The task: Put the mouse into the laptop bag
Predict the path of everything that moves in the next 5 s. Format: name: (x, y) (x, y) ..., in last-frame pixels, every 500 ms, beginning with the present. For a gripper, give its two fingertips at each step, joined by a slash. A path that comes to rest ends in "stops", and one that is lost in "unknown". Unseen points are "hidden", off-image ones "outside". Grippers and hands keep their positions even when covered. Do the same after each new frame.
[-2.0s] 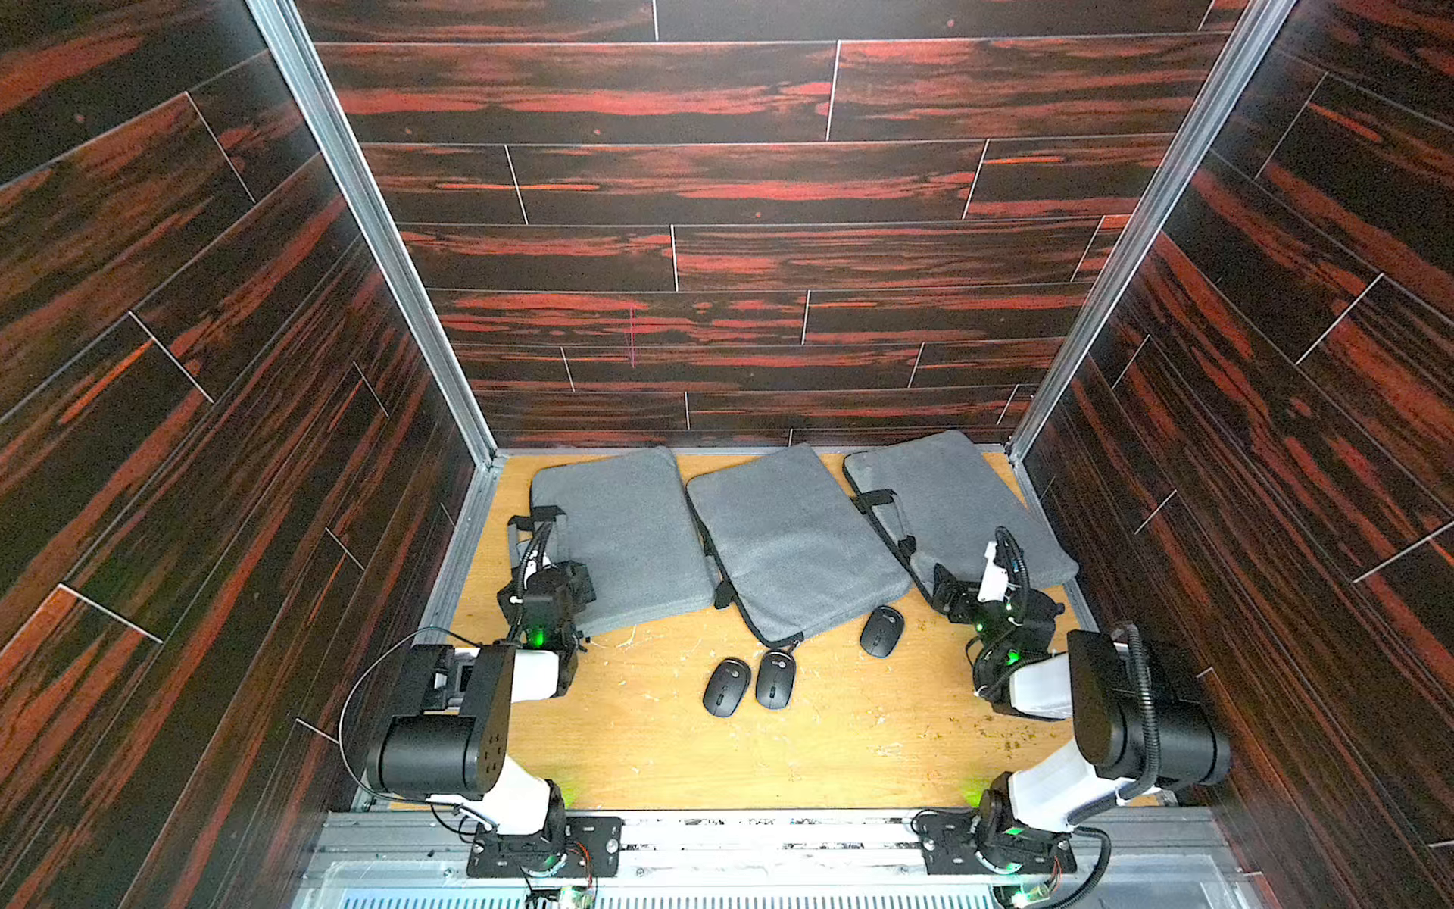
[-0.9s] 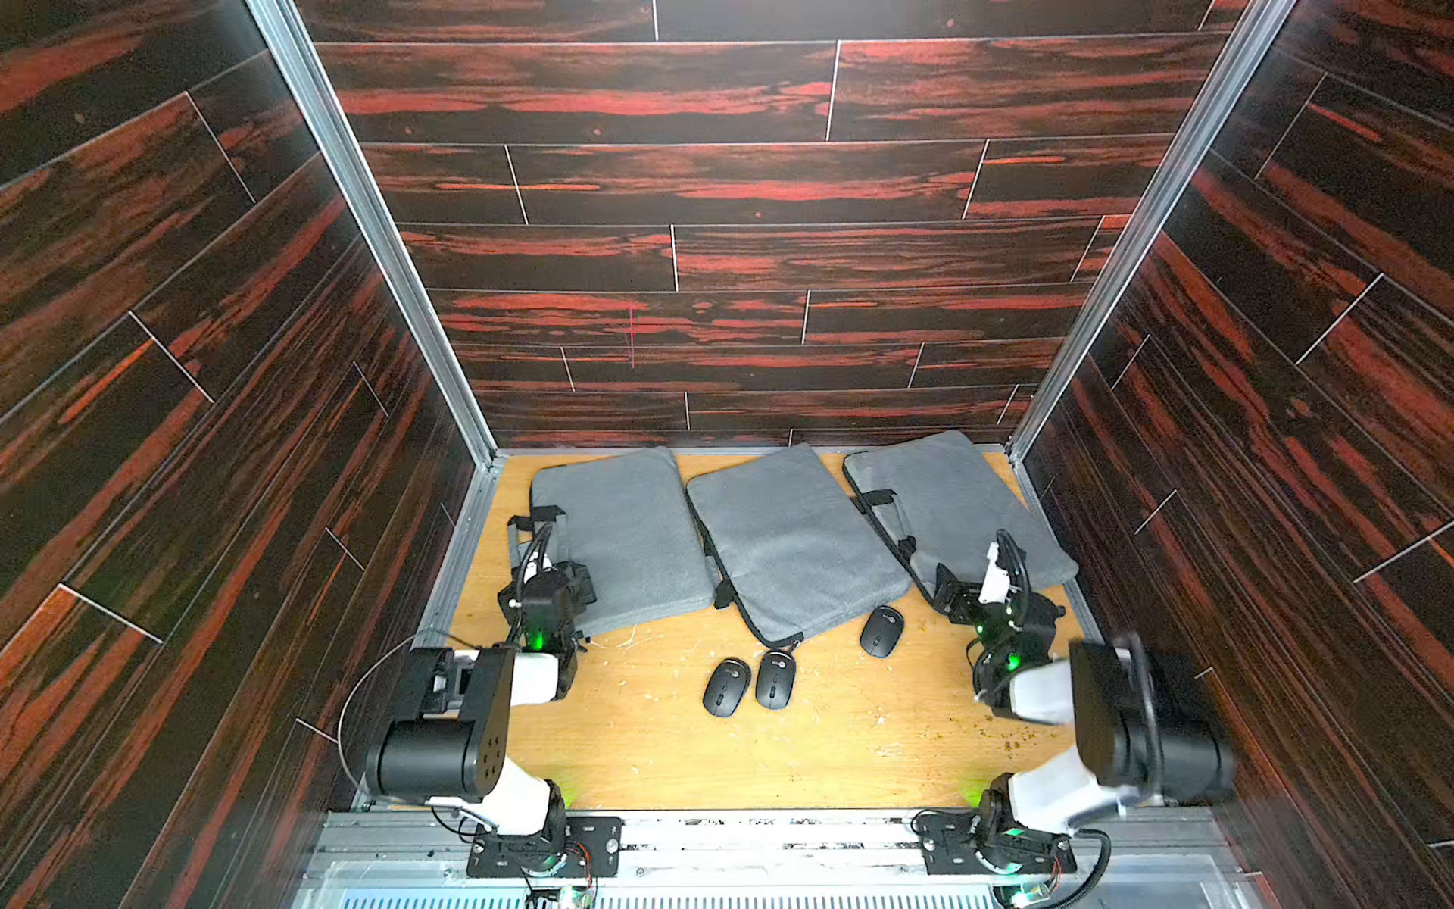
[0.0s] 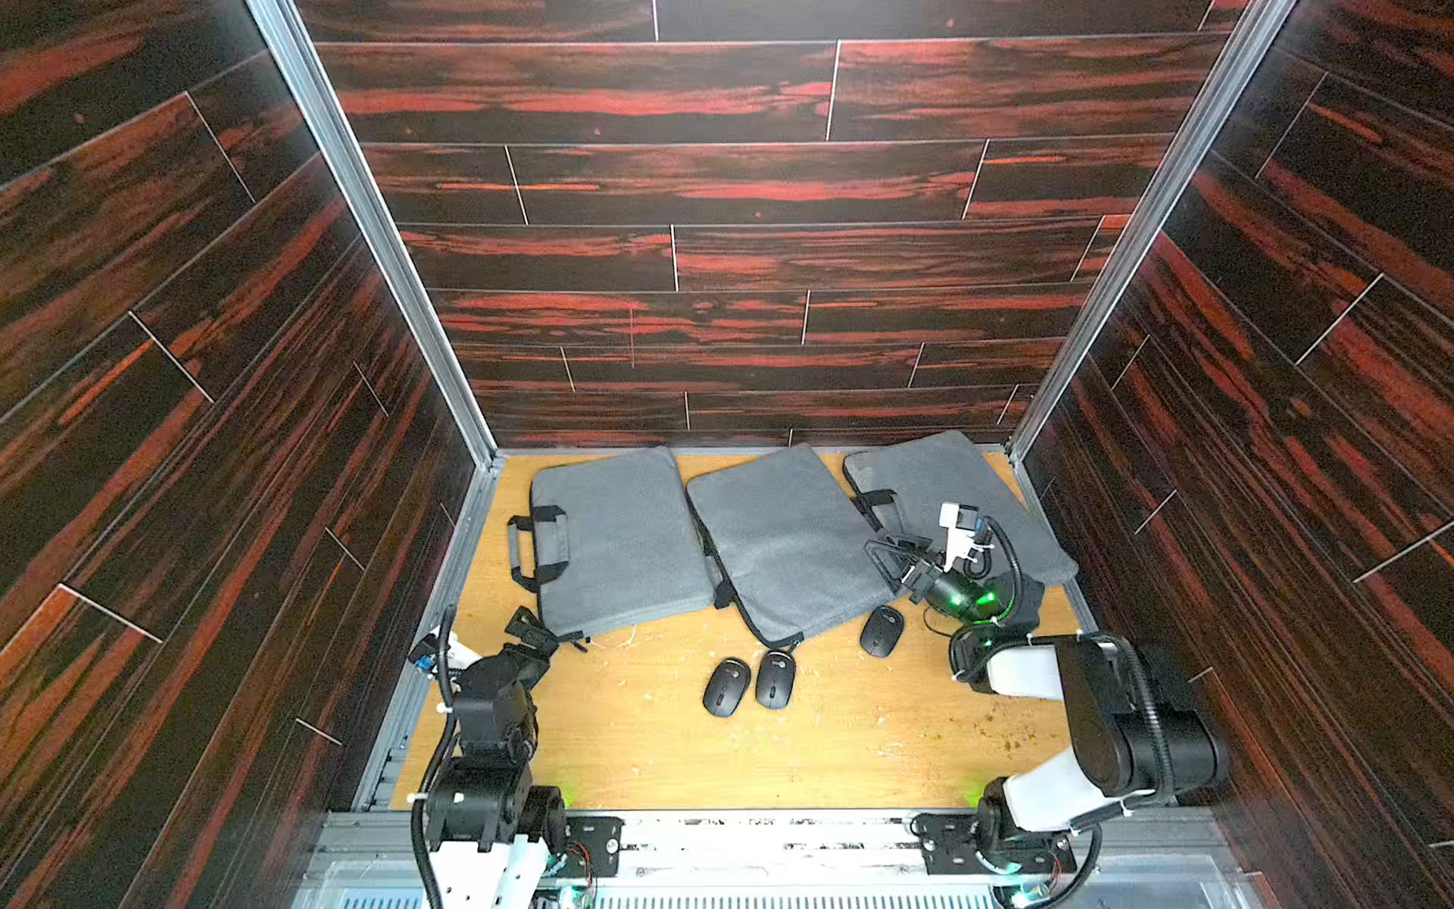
robot's left gripper: (487, 658)/(526, 611) (512, 651)/(552, 606) (520, 655)/(559, 610) (501, 661)/(538, 613) (492, 653)/(526, 603) (494, 656)/(527, 607) (507, 634)/(539, 588) (533, 618)/(551, 590) (545, 616)/(546, 614) (573, 622)/(574, 620) (585, 646)/(585, 644)
robot's right gripper: (867, 545)/(877, 534) (916, 504)/(959, 514) (783, 599)/(827, 595) (651, 616)/(696, 604) (661, 587)/(702, 586) (661, 568)/(689, 571) (676, 540)/(697, 542) (681, 577)/(716, 580) (689, 555)/(691, 556) (682, 522)/(684, 522) (677, 553)/(704, 545)

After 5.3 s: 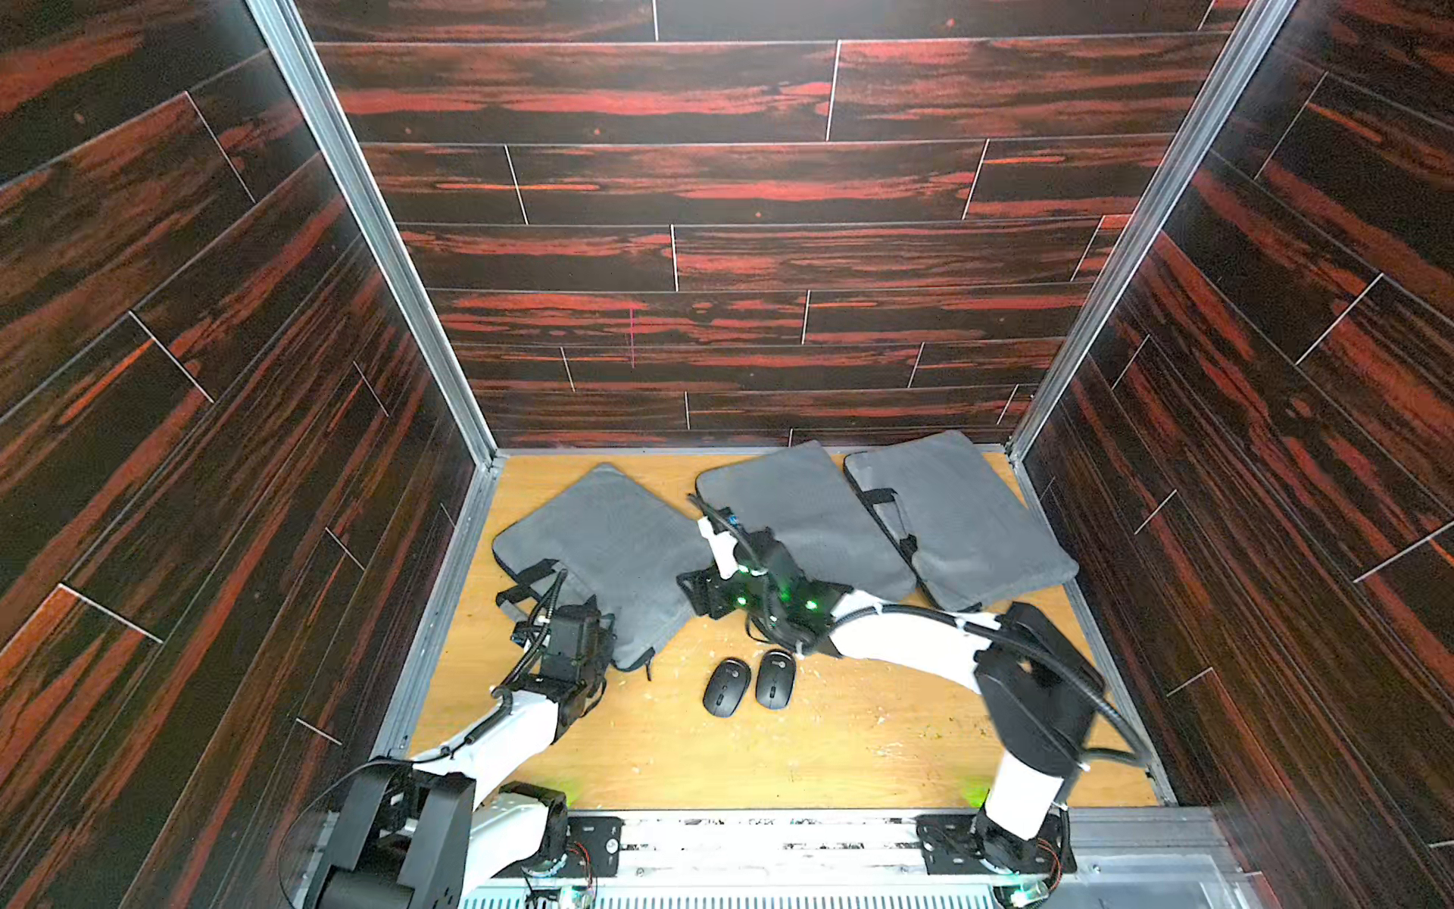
grey laptop bag: (613, 561) (613, 561) (613, 561) (613, 561) (613, 561) (613, 561) (610, 564) (607, 568) (604, 554) (601, 537) (595, 527)
robot's left gripper: (601, 642)/(601, 640) (588, 650)/(606, 608) (525, 645)/(552, 590) (515, 656)/(550, 605) (534, 655)/(565, 605) (578, 630)/(592, 599) (586, 615)/(588, 610) (582, 625)/(583, 620) (562, 660)/(570, 626) (514, 674)/(530, 621) (494, 678)/(514, 623)
robot's right gripper: (679, 579)/(711, 564) (649, 665)/(674, 646) (636, 675)/(659, 661) (636, 680)/(649, 672) (647, 676)/(648, 675) (645, 682)/(646, 681) (631, 679)/(632, 678) (623, 690)/(624, 689) (641, 688)/(642, 687) (677, 586)/(678, 586) (689, 584)/(690, 583)

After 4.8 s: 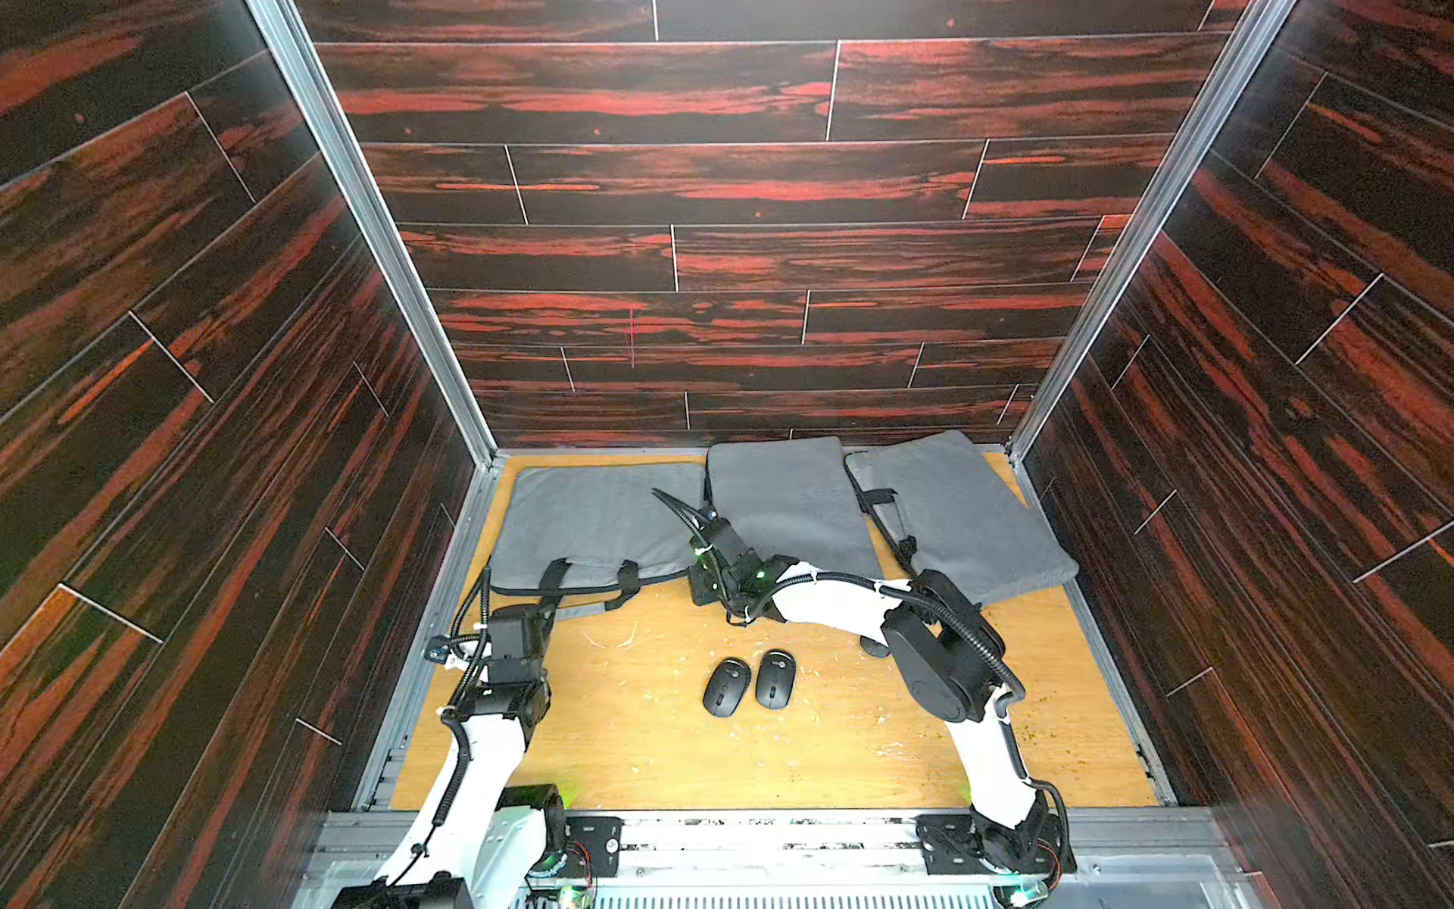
grey laptop bag: (600, 527) (588, 527) (607, 536) (622, 552) (620, 554) (611, 564) (595, 577) (563, 584) stops
robot's left gripper: (502, 675)/(521, 622) (482, 691)/(499, 633) (485, 697)/(501, 639) (498, 693)/(514, 637) (526, 639)/(536, 609) (525, 641)/(525, 641) (515, 655)/(515, 655) (504, 685)/(504, 685) (507, 688)/(515, 640) (519, 645)/(519, 645) (518, 648)/(519, 645)
robot's right gripper: (700, 572)/(701, 572) (679, 575)/(681, 575) (721, 557)/(722, 556) (754, 547)/(755, 547) (748, 540)/(749, 540) (750, 574)/(752, 573) (705, 599)/(706, 598) (668, 568)/(669, 567) (682, 543)/(683, 543) (690, 559)/(691, 559) (676, 592)/(677, 591)

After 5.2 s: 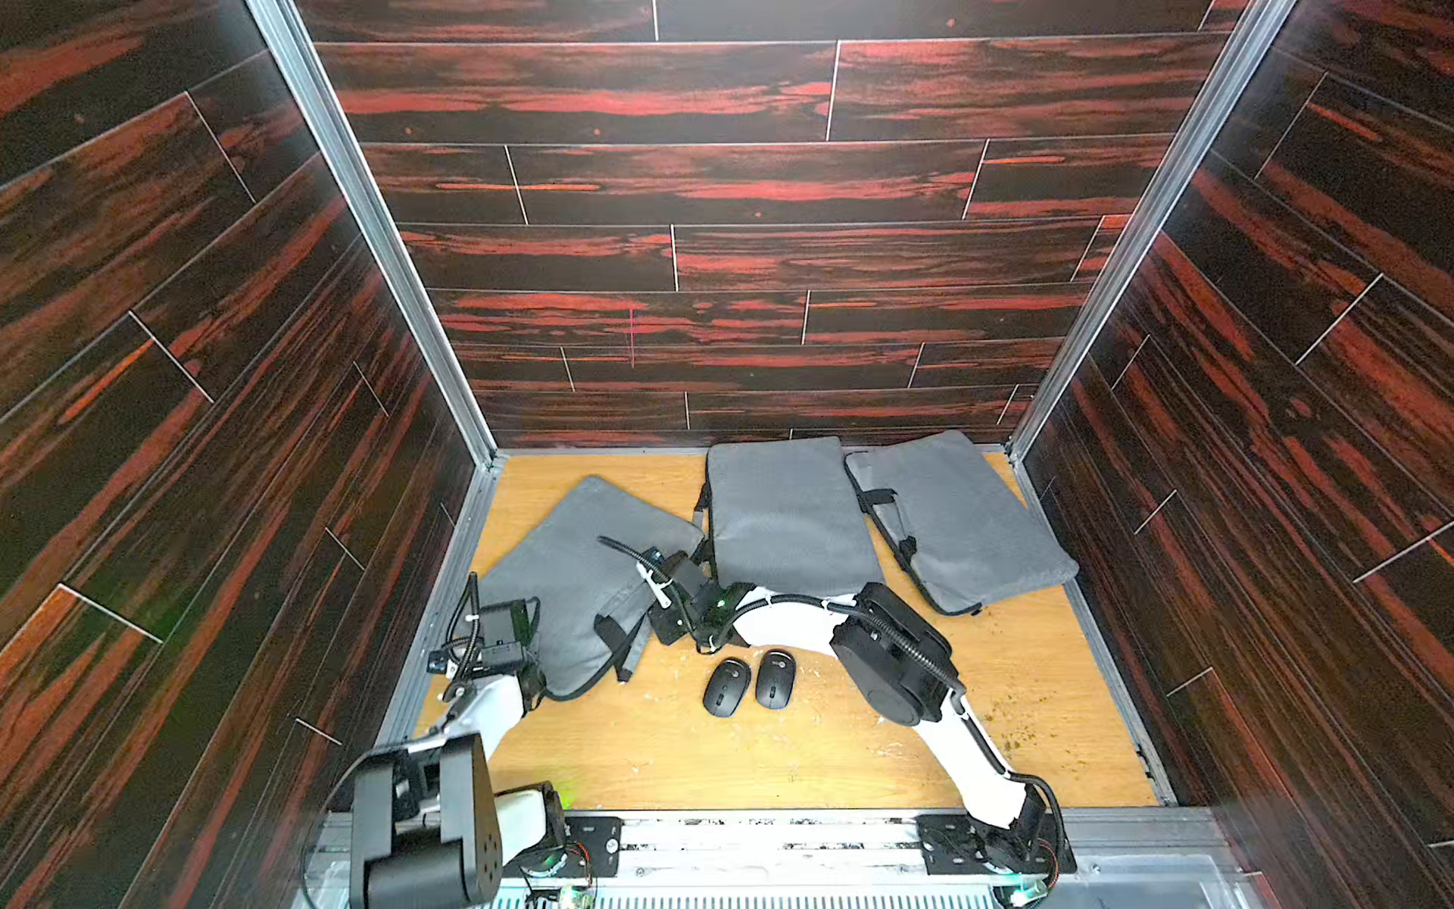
robot's left gripper: (516, 659)/(517, 655) (513, 674)/(514, 670) (513, 683)/(514, 674) (513, 691)/(525, 642) (520, 672)/(529, 643) (519, 656)/(520, 652) (514, 659)/(515, 655) (514, 662)/(515, 658) (512, 665)/(513, 661) (503, 700)/(514, 648) (519, 662)/(520, 659)
robot's right gripper: (656, 612)/(658, 611) (650, 626)/(651, 626) (626, 649)/(627, 648) (660, 603)/(661, 603) (658, 611)/(659, 611) (650, 642)/(651, 642) (625, 694)/(626, 693) (617, 726)/(618, 725) (607, 707)/(608, 706) (647, 650)/(648, 650) (645, 665)/(646, 665)

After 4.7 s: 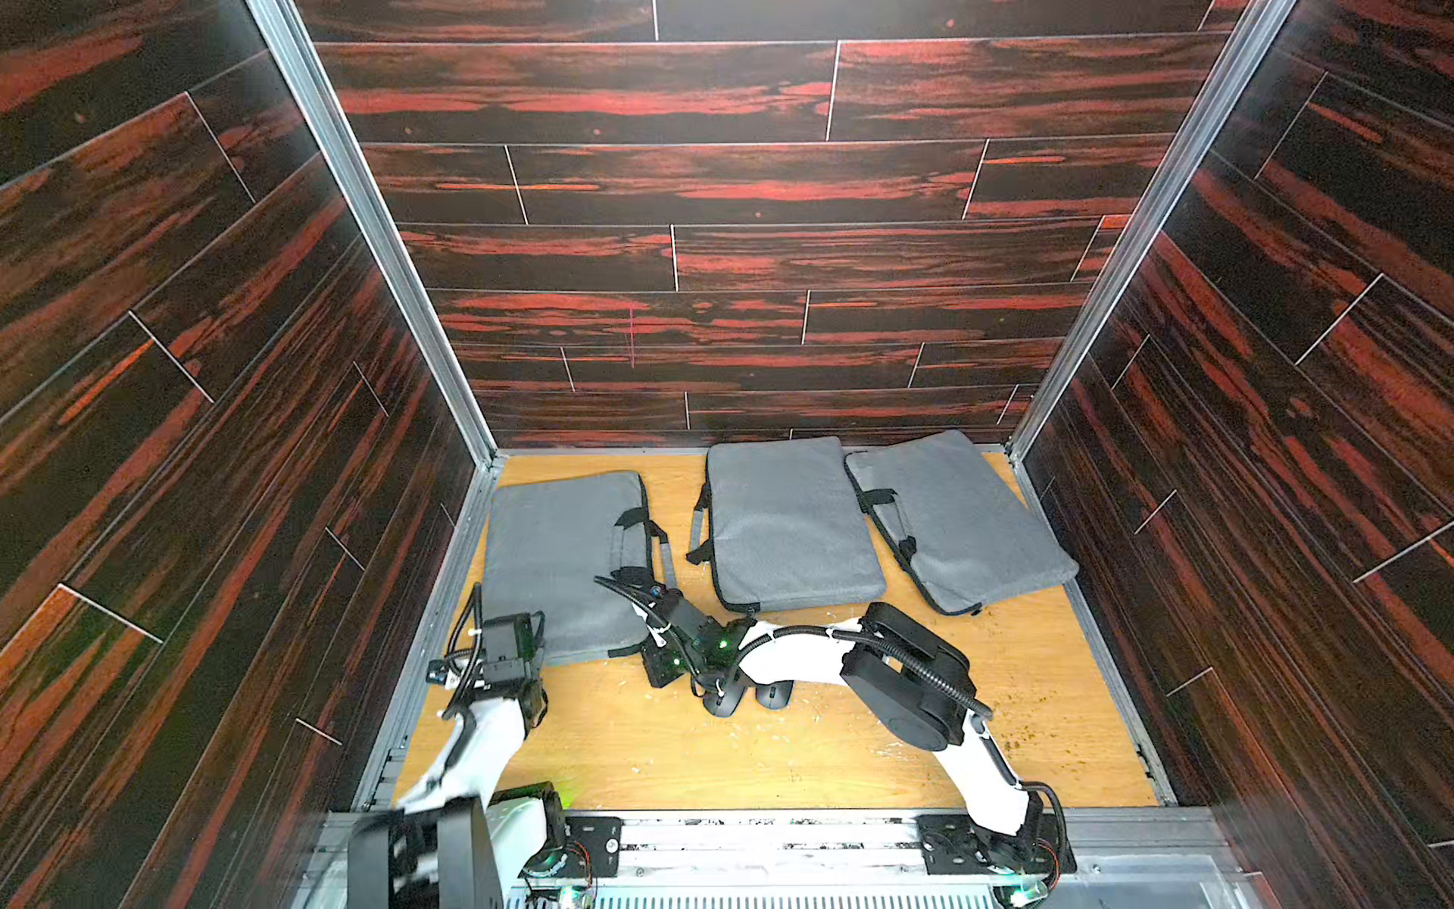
robot's left gripper: (508, 697)/(519, 649) (518, 662)/(518, 659) (511, 662)/(512, 660) (512, 667)/(512, 665) (510, 677)/(513, 667) (500, 665)/(525, 611) (537, 642)/(573, 598) (560, 627)/(606, 592) (564, 626)/(612, 594) (565, 625)/(614, 593) (573, 607)/(619, 576)
robot's right gripper: (646, 657)/(647, 656) (637, 674)/(638, 674) (601, 681)/(603, 680) (609, 692)/(610, 691) (596, 705)/(605, 698) (633, 711)/(676, 679) (705, 678)/(753, 664) (747, 667)/(795, 671) (753, 667)/(800, 674) (723, 669)/(771, 673) (707, 667)/(746, 668)

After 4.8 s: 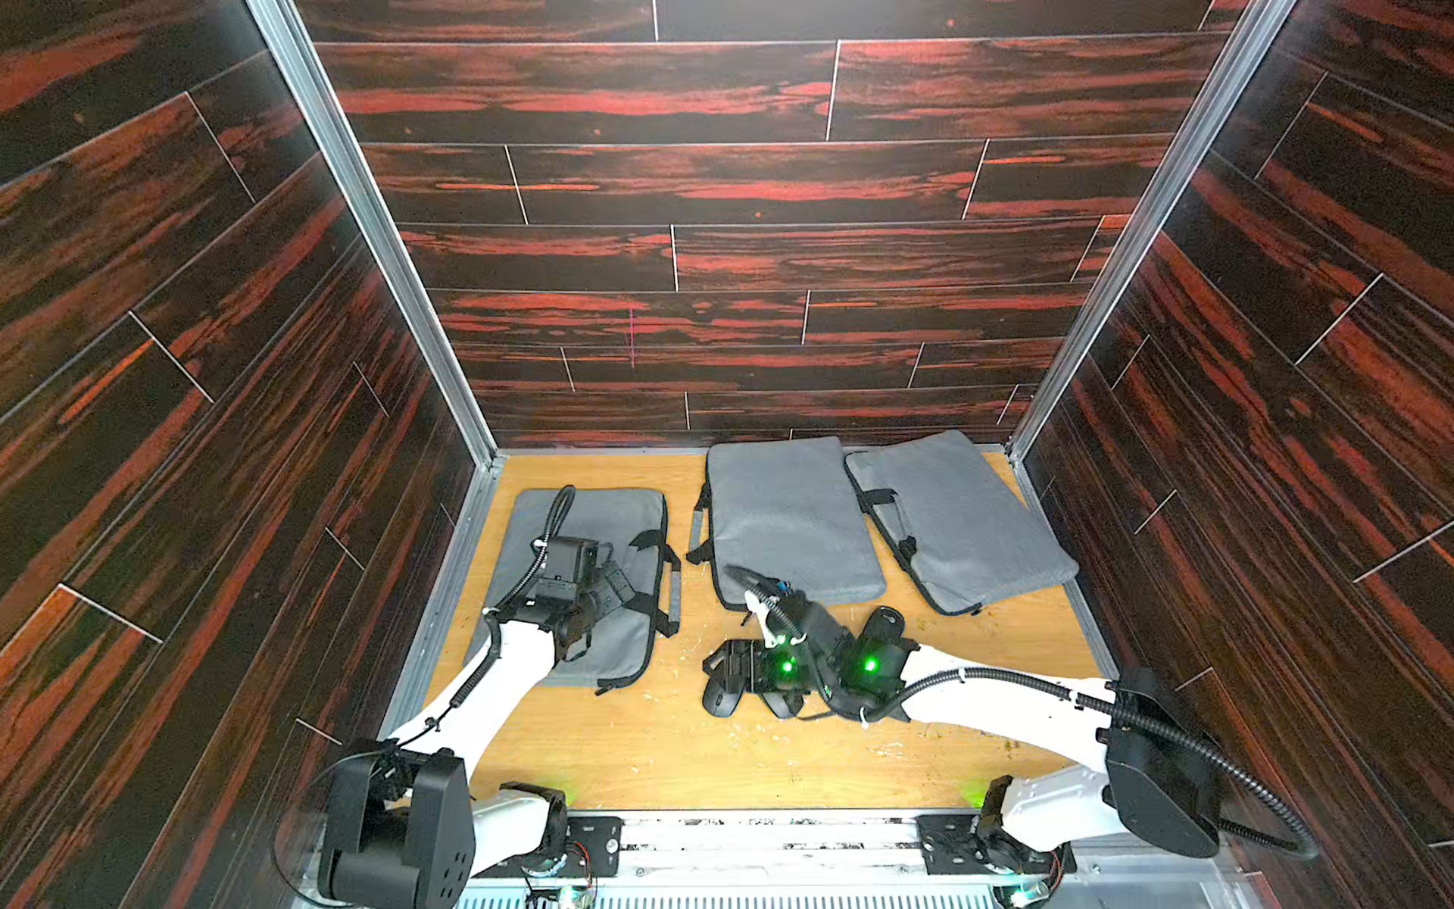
black computer mouse: (779, 691) (778, 691) (776, 691) (775, 691) (775, 693) (779, 684) (779, 656) (772, 612) (770, 606) (761, 609) (711, 568)
robot's left gripper: (574, 611)/(620, 581) (570, 602)/(616, 571) (582, 605)/(627, 575) (585, 606)/(630, 577) (587, 610)/(632, 582) (589, 608)/(635, 581) (591, 590)/(640, 568) (600, 591)/(649, 575) (601, 591)/(642, 580) (617, 572)/(619, 572) (609, 547)/(611, 546)
robot's right gripper: (704, 667)/(748, 667) (733, 661)/(774, 659) (751, 701)/(790, 690) (750, 679)/(786, 670) (757, 693)/(790, 682) (764, 682)/(796, 674) (760, 643)/(793, 637) (756, 596)/(789, 594) (751, 591)/(783, 588) (743, 604)/(774, 601) (696, 563)/(724, 563)

